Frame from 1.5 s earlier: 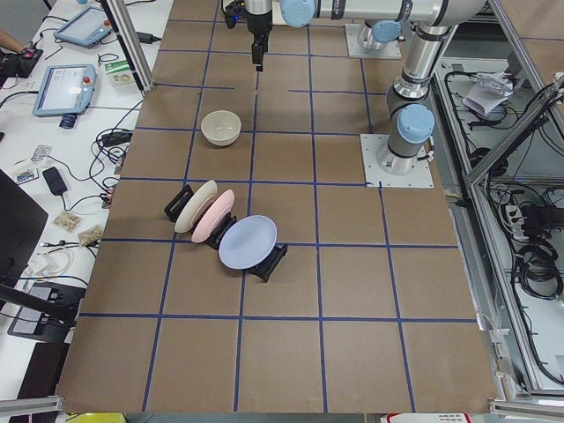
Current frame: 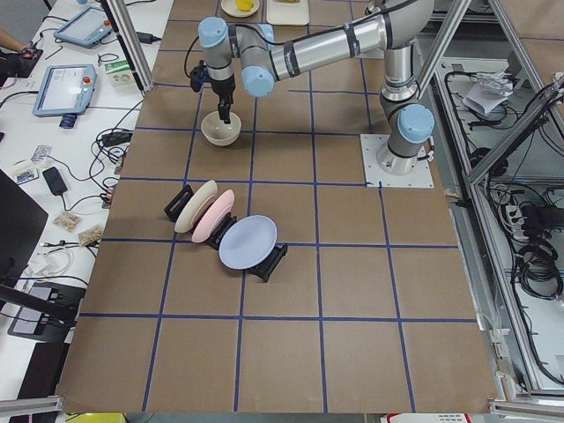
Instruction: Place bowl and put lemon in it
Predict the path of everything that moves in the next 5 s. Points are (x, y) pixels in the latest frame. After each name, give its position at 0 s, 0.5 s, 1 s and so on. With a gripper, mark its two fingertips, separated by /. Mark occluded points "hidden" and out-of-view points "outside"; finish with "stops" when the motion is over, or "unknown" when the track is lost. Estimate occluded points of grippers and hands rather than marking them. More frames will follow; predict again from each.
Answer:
cream bowl: (221, 128) (221, 128) (221, 128) (221, 128) (225, 114) (231, 94) (240, 89) (248, 83) (253, 80) stops
right black gripper (near arm): (227, 124)/(225, 116) (223, 143)/(222, 135) (221, 154)/(219, 146) (220, 148)/(219, 142) (224, 132)/(223, 128) (229, 113)/(229, 108) (238, 107)/(238, 102) (247, 101)/(247, 96) (251, 97)/(251, 92) (251, 95)/(251, 89) (252, 91)/(252, 84)

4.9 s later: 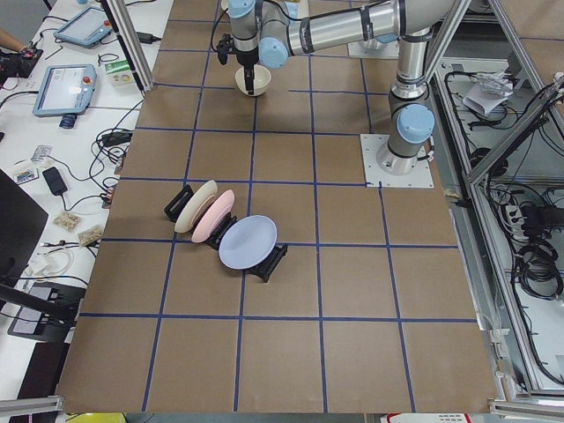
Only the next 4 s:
yellow lemon: hidden hidden (249, 62) (251, 75) (252, 80) stops
right black gripper (near arm): (250, 94)/(250, 87) (257, 83)/(257, 76) (261, 75)/(260, 68) stops
left black gripper (far arm): outside outside (246, 65)/(248, 58) (248, 78)/(250, 71) (250, 75)/(252, 68) (252, 63)/(254, 56) (254, 52)/(255, 45) stops

